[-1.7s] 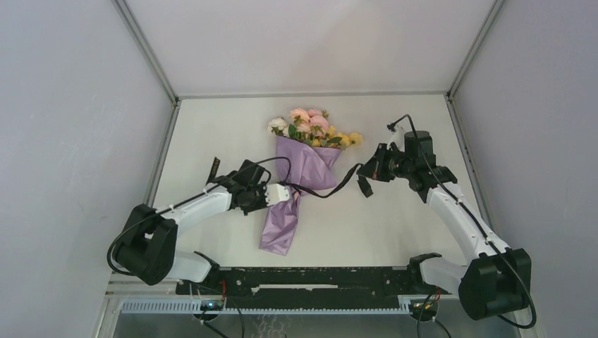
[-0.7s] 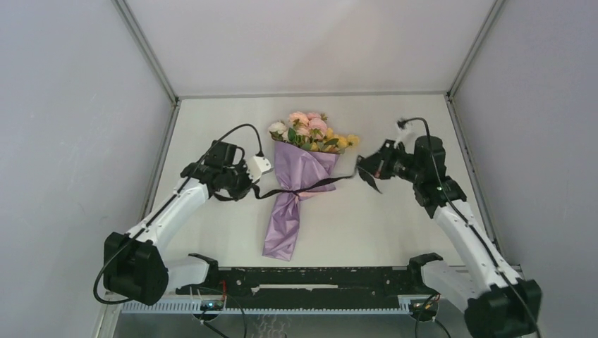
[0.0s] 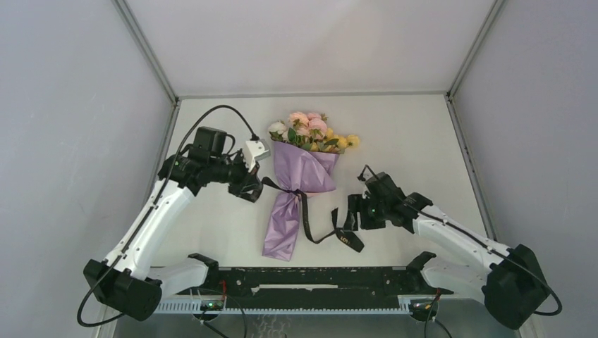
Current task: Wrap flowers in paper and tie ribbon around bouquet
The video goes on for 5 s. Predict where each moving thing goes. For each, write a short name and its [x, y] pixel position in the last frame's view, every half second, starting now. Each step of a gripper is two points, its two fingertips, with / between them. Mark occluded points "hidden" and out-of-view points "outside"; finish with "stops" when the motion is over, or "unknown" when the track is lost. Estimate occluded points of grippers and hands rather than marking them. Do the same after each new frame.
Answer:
black ribbon: [305, 207] [306, 212] [306, 215] [306, 216] [306, 216] [306, 216] [306, 216] [305, 216] [305, 216] [300, 207] [284, 191]
robot's left gripper: [262, 186]/[262, 186] [269, 195]/[269, 195] [269, 194]/[269, 194] [252, 202]/[260, 214] [264, 189]/[282, 204] [279, 180]/[290, 187] [292, 181]/[292, 181] [291, 183]/[291, 183] [290, 189]/[290, 189] [289, 191]/[289, 191] [289, 196]/[289, 196]
robot's right gripper: [344, 228]/[359, 227] [280, 194]/[288, 179] [276, 184]/[276, 184] [278, 181]/[278, 181] [278, 183]/[278, 183] [283, 178]/[283, 178] [282, 176]/[282, 176] [325, 181]/[337, 182] [345, 240]/[361, 240] [349, 221]/[349, 221] [247, 136]/[247, 136]

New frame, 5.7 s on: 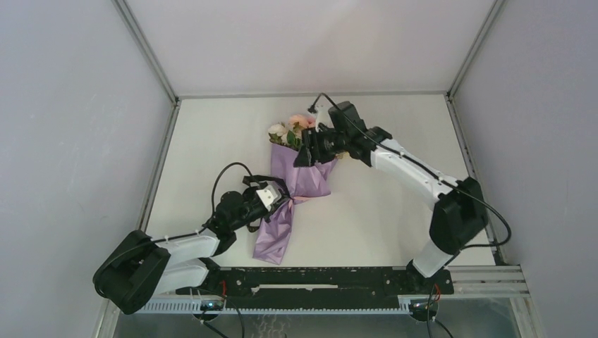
black ribbon: [265, 194] [265, 196] [265, 198] [265, 199] [265, 200] [265, 199] [265, 198] [265, 197] [267, 199] [273, 208] [279, 214]
robot's left gripper: [288, 197]/[288, 197] [288, 197]/[288, 197] [283, 193]/[293, 210] [265, 174]/[266, 188] [260, 182]/[257, 198] [262, 189]/[262, 189] [260, 169]/[261, 187] [264, 174]/[264, 175] [254, 186]/[254, 186] [292, 229]/[292, 229] [323, 209]/[325, 213]
robot's right gripper: [293, 166]/[304, 163] [278, 191]/[285, 189] [288, 189]/[288, 189] [293, 186]/[293, 186] [297, 190]/[297, 190] [298, 186]/[298, 186] [298, 180]/[298, 180] [300, 179]/[300, 179] [295, 176]/[295, 176] [286, 171]/[286, 171] [288, 171]/[288, 171]

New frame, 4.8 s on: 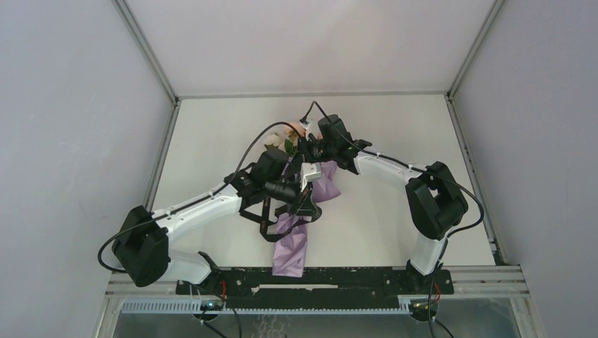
black ribbon: [279, 214] [279, 215] [278, 215] [275, 216] [271, 216] [270, 216] [269, 218] [269, 218] [268, 217] [265, 215] [261, 211]
robot's left gripper: [320, 214]/[320, 215] [307, 208]/[308, 231] [273, 191]/[277, 203] [276, 184]/[287, 201] [285, 190]/[286, 191] [283, 195]/[283, 195] [282, 202]/[282, 202] [281, 201]/[281, 201] [280, 201]/[280, 201] [275, 195]/[275, 195] [271, 188]/[271, 188]
robot's right gripper: [287, 171]/[287, 171] [288, 174]/[288, 174] [282, 183]/[282, 183] [276, 185]/[276, 185] [273, 185]/[273, 185] [288, 182]/[291, 180] [286, 193]/[288, 192] [276, 197]/[280, 195] [279, 198]/[279, 198] [288, 189]/[288, 189] [290, 195]/[290, 195]

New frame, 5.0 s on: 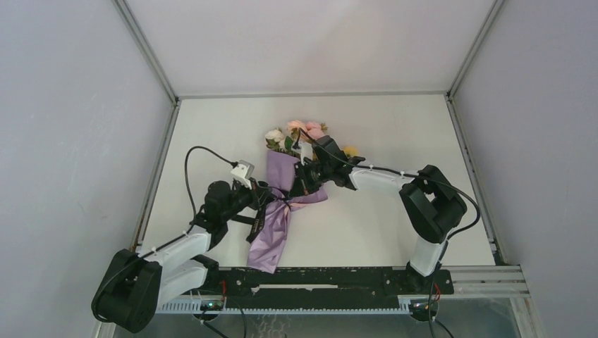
flower bouquet in purple wrapping paper: [292, 184] [292, 184] [292, 184] [293, 184] [299, 185] [306, 185] [308, 185] stops
black ribbon: [261, 211] [259, 210] [256, 210] [259, 210] [266, 208] [275, 207] [281, 206] [283, 204] [283, 204] [286, 203] [292, 203]
robot's left gripper: [270, 188]/[270, 188] [255, 185]/[271, 187] [248, 183]/[266, 189] [252, 194]/[256, 212] [277, 210]/[278, 227] [278, 204]/[279, 223] [286, 201]/[284, 216] [289, 210]/[289, 210] [291, 206]/[289, 214] [286, 208]/[286, 208] [274, 205]/[274, 205]
robot's right gripper: [290, 195]/[290, 195] [288, 196]/[288, 196] [287, 197]/[287, 197] [287, 195]/[287, 195] [304, 189]/[304, 189] [317, 190]/[317, 190] [308, 191]/[311, 191] [309, 195]/[309, 195] [309, 194]/[309, 194] [309, 193]/[309, 193] [336, 198]/[336, 198]

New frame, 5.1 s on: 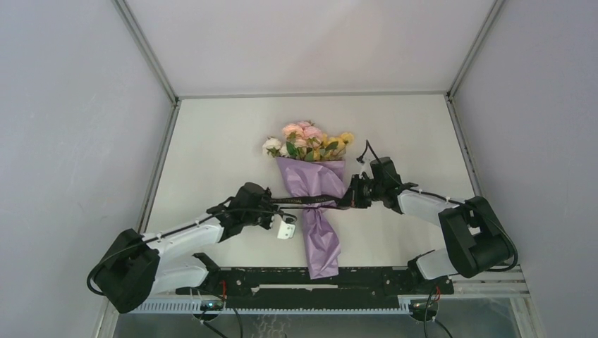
black ribbon: [293, 203] [287, 207] [279, 212] [278, 212] [279, 211] [286, 207] [300, 202] [307, 208] stops
robot's left gripper: [275, 206]/[275, 206] [273, 211]/[273, 211] [297, 208]/[297, 208] [300, 205]/[300, 205] [299, 205]/[299, 205] [292, 201]/[292, 201] [293, 202]/[293, 202] [296, 216]/[296, 216] [296, 220]/[296, 220] stops
robot's right gripper: [339, 204]/[339, 204] [337, 207]/[337, 207] [328, 200]/[333, 198] [302, 194]/[308, 186] [311, 206]/[311, 206] [327, 189]/[327, 189] [356, 180]/[356, 180] [342, 171]/[352, 170] [273, 193]/[278, 185] [287, 213]/[292, 204] [285, 209]/[287, 205]

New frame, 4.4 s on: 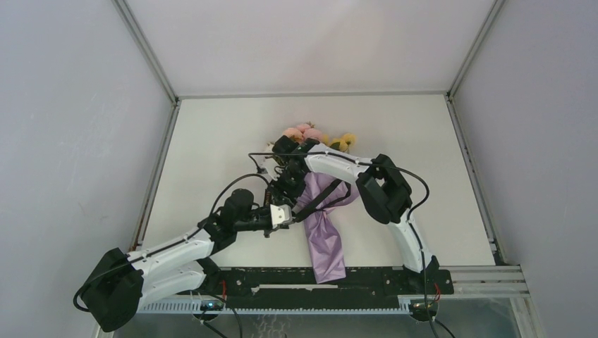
flower bouquet in purple wrapping paper: [316, 189] [316, 189] [316, 189] [314, 189] [311, 190] [309, 190] [307, 191] [304, 193] [309, 194] [311, 196] [313, 197]
black ribbon: [307, 208] [307, 208] [310, 203] [313, 201] [315, 204] [318, 207] [318, 208] [317, 206] [317, 208] [320, 210] [322, 211]
robot's left gripper: [295, 221]/[295, 221] [295, 221]/[295, 221] [295, 221]/[295, 221] [297, 214]/[297, 214] [306, 199]/[306, 199] [307, 193]/[307, 193] [305, 189]/[305, 189] [303, 186]/[303, 186] [284, 178]/[289, 194] [308, 196]/[300, 214] [315, 197]/[309, 211]
robot's right gripper: [286, 212]/[291, 203] [285, 211]/[289, 204] [287, 199]/[287, 199] [373, 156]/[373, 156] [399, 188]/[409, 193] [304, 211]/[315, 199] [293, 209]/[302, 200] [294, 204]/[294, 204] [305, 209]/[305, 209] [310, 214]/[310, 214] [310, 214]/[310, 214]

